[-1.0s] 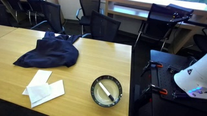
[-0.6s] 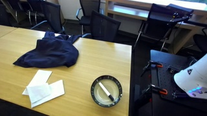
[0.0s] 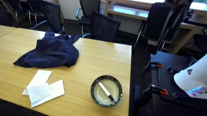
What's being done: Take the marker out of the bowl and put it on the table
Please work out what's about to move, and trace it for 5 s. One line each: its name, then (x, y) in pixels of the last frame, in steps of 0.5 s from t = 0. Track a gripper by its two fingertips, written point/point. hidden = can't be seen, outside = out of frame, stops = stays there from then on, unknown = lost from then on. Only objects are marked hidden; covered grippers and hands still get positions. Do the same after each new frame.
white marker with black cap: (106, 92) (106, 92) (106, 92) (106, 92) (106, 92) (104, 93) (102, 91) (105, 79) (114, 61) (115, 59) (113, 62)
gripper: (165, 40)/(151, 52) (127, 63)/(112, 72) (119, 79)/(107, 88) (112, 86)/(100, 95) (111, 90)/(100, 99) (106, 93)/(101, 97) (104, 93)/(101, 94) (106, 79)/(104, 81) (116, 59)/(114, 60) (117, 57)/(114, 59) (120, 52)/(113, 57)

